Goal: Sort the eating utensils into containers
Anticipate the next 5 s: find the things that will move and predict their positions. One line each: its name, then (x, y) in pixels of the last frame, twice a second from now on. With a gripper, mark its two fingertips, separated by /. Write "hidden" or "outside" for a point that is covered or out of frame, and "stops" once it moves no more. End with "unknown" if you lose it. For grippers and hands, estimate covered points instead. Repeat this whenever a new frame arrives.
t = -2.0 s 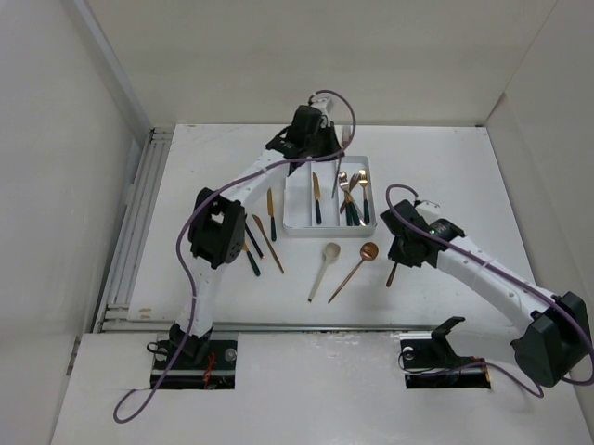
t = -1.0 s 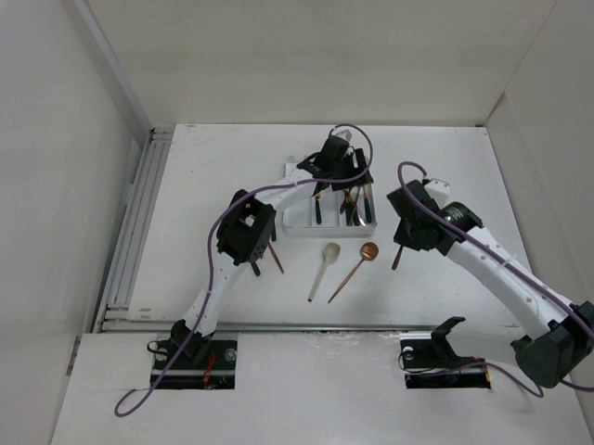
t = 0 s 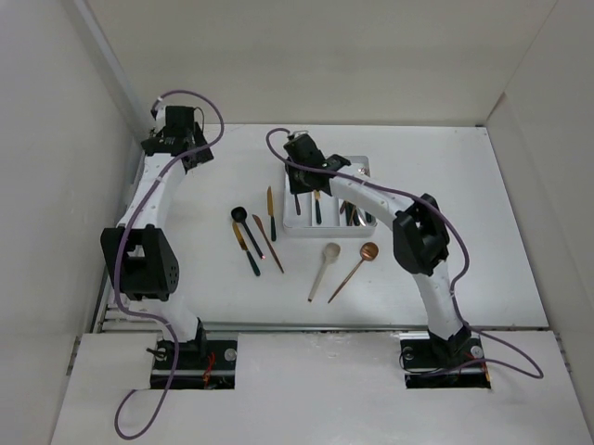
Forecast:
black spoon: (248, 232) (248, 232) (248, 232) (248, 232) (248, 232) (248, 232) (250, 230) (250, 229) (250, 179) (301, 173) (305, 193)
robot's left gripper: (166, 171)/(199, 159) (197, 218)/(221, 209) (234, 239)/(251, 236) (249, 228)/(263, 226) (248, 230)/(260, 228) (240, 232)/(257, 228) (248, 233)/(260, 231) (252, 234)/(254, 233) (249, 187)/(252, 186) (305, 174)/(307, 173) (297, 187)/(310, 187)
robot's right gripper: (294, 187)/(294, 187) (288, 195)/(298, 194) (297, 178)/(308, 178) (315, 216)/(323, 215) (321, 211)/(328, 211) (322, 214)/(328, 213) (322, 215)/(329, 214) (324, 218)/(330, 218) (324, 211)/(330, 211) (339, 213)/(347, 213) (348, 226)/(361, 229)

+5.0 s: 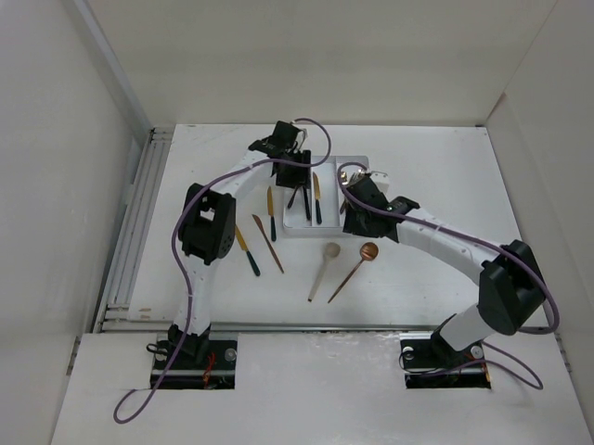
copper spoon: (354, 272) (354, 272) (353, 272) (345, 264) (321, 206) (305, 188) (300, 187) (299, 194) stops
robot's left gripper: (297, 187)/(310, 187) (270, 168)/(290, 168) (221, 145)/(254, 141) (211, 150)/(245, 146) (206, 150)/(240, 145) (185, 156)/(220, 150) (182, 159)/(216, 152) (196, 173)/(223, 167) (224, 235)/(247, 231) (238, 261)/(257, 259) (248, 260)/(251, 259)
robot's right gripper: (348, 226)/(361, 229) (355, 243)/(365, 247) (353, 265)/(364, 269) (353, 266)/(353, 266) (346, 207)/(346, 207) (292, 168)/(292, 168) (297, 172)/(297, 172) (297, 187)/(309, 187) (299, 216)/(313, 216) (322, 227)/(337, 228) (334, 230)/(348, 231)

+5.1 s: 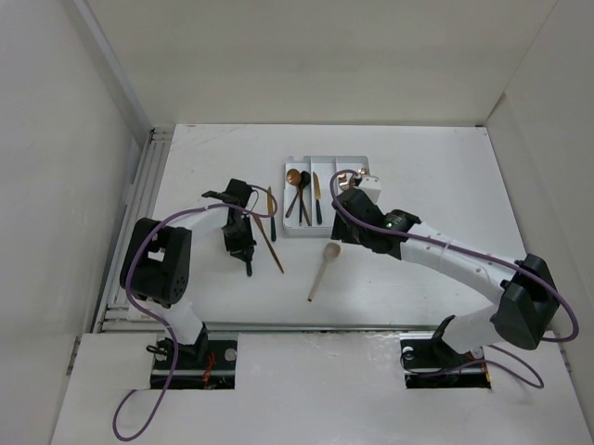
gold knife with green handle: (245, 247) (256, 167) (325, 174) (331, 187) stops
beige spoon: (324, 271) (324, 271) (324, 271) (324, 271) (324, 271) (323, 270) (318, 256) (311, 202) (305, 192) (299, 199) (297, 200)
robot's left gripper: (247, 259)/(251, 258) (257, 172)/(261, 171) (324, 187)/(328, 186) (322, 194)/(329, 193) (312, 167)/(322, 166) (211, 143)/(222, 138) (203, 154)/(214, 148) (192, 154)/(202, 148) (182, 156)/(192, 149) stops
robot's right gripper: (334, 229)/(348, 231) (338, 213)/(352, 215) (366, 204)/(379, 209) (360, 217)/(376, 222) (333, 240)/(351, 243) (319, 272)/(330, 273) (321, 266)/(321, 266) (290, 163)/(290, 163) (299, 182)/(299, 182) (295, 193)/(304, 192) (261, 224)/(274, 218)

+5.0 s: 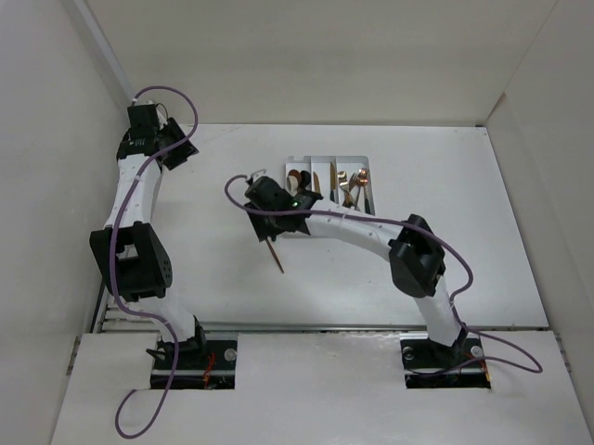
slim copper knife: (268, 243) (268, 243) (268, 243) (263, 241) (316, 189) (334, 179) (328, 194) stops
gold knife with green handle: (271, 214) (271, 214) (271, 214) (271, 214) (271, 214) (271, 214) (271, 214) (271, 214) (270, 215) (264, 217) (285, 205)
robot's right gripper: (261, 231)/(274, 224) (270, 254)/(282, 247) (271, 248)/(271, 248) (266, 246)/(266, 246) (303, 181)/(303, 181) (331, 190)/(331, 190) (312, 192)/(324, 193) (260, 195)/(272, 193) (266, 222)/(275, 219) (268, 229)/(268, 229) (265, 214)/(265, 214)

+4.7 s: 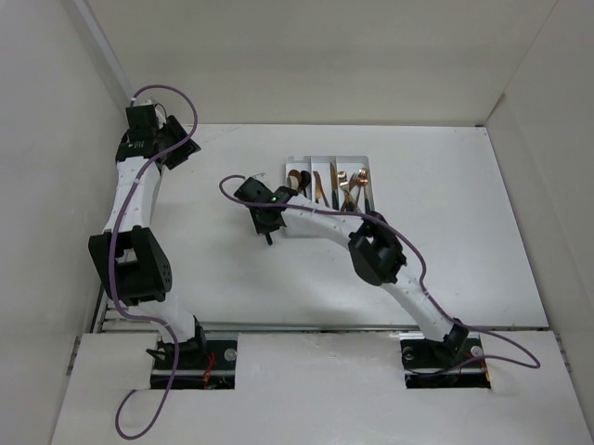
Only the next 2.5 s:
gold knife with green handle: (263, 218) (298, 197) (324, 184) (323, 191) stops
robot's right gripper: (266, 229)/(266, 229) (289, 179)/(289, 179) (324, 198)/(324, 198) (327, 177)/(348, 180) (490, 170)/(511, 191) (495, 172)/(517, 195)

